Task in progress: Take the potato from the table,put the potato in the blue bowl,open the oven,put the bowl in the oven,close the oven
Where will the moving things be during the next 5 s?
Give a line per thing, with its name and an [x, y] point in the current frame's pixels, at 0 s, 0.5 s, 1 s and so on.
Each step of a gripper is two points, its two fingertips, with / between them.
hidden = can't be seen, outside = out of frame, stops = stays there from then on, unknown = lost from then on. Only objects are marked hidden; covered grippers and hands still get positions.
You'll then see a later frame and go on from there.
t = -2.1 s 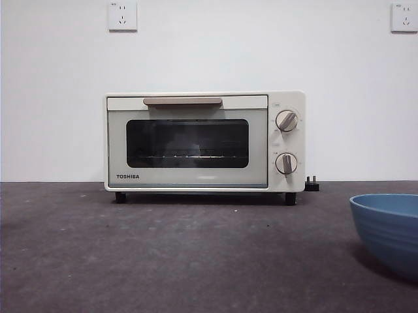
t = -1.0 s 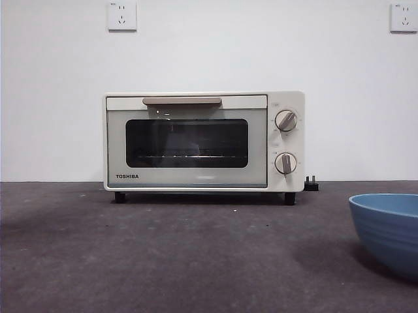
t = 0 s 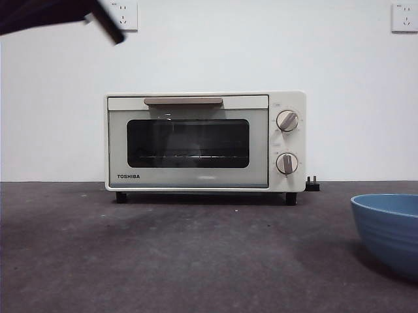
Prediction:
brown potato: hidden hidden hidden hidden [63, 76] [244, 42] [387, 108] [393, 187] [397, 205] [401, 214] [401, 214]
left gripper: outside outside outside outside outside outside outside outside [115, 57]/[119, 54] [151, 79]/[154, 77] [173, 97]/[177, 95]
right gripper: outside outside outside outside [50, 82]/[81, 103] [230, 50]/[273, 64] [387, 122]/[417, 124] [401, 208]/[417, 203] [389, 199]/[417, 195] outside outside

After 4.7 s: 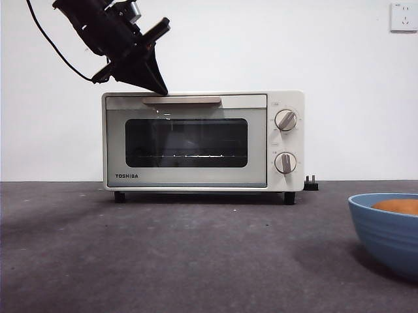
brown potato: [401, 214] [401, 214] [401, 214] [401, 214] [401, 214] [401, 214] [401, 214] [401, 214] [402, 214] [355, 171] [256, 117]
blue bowl: [392, 235] [392, 235] [392, 235] [392, 235] [392, 235] [392, 235] [392, 235] [392, 235] [393, 235] [358, 190] [264, 132]
oven door with glass window: [187, 142] [187, 142] [183, 146] [178, 155] [172, 183] [171, 192] stops
left gripper: [164, 95]/[167, 93] [178, 99]/[182, 97] [171, 114]/[175, 112] [161, 141]/[166, 138] [145, 197]/[150, 195] [119, 140]/[125, 137] [94, 70]/[103, 67] outside outside outside outside
right gripper: outside outside outside outside outside outside outside outside outside [388, 160]/[390, 166] [305, 134]/[307, 139]

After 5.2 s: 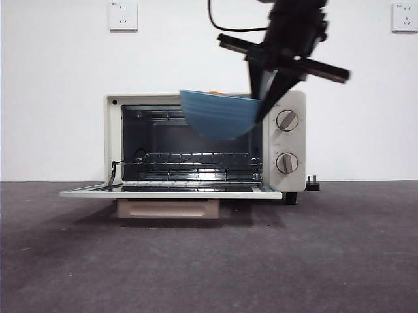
brown potato: [214, 101] [208, 112] [212, 121] hidden hidden hidden hidden hidden hidden hidden hidden
blue bowl: [221, 115] [210, 123] [214, 133] [219, 140] [218, 143] [214, 143] stops
left gripper: outside outside outside outside outside outside outside outside [21, 42]/[29, 37] [38, 120]/[43, 115] [55, 185]/[60, 181]
right gripper: [255, 118]/[257, 123] [234, 130]/[236, 134] [235, 140]/[237, 144] [239, 144]/[242, 148] [233, 140]/[243, 149] [233, 121]/[244, 128] [226, 59]/[240, 64] outside outside outside outside

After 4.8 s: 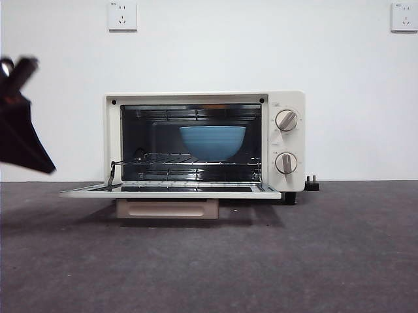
blue bowl: [213, 143] [213, 143] [213, 142] [214, 139] [215, 134] [215, 136] stops
oven door with glass window: [171, 194] [171, 194] [172, 192] [175, 179] [182, 153] [187, 142] stops
left gripper: [50, 173]/[56, 170] [60, 200]/[65, 196] [63, 206]/[68, 201] [72, 190]/[76, 186] [93, 140]/[96, 138] [100, 88]/[102, 86] [70, 38]/[73, 35] outside outside outside outside

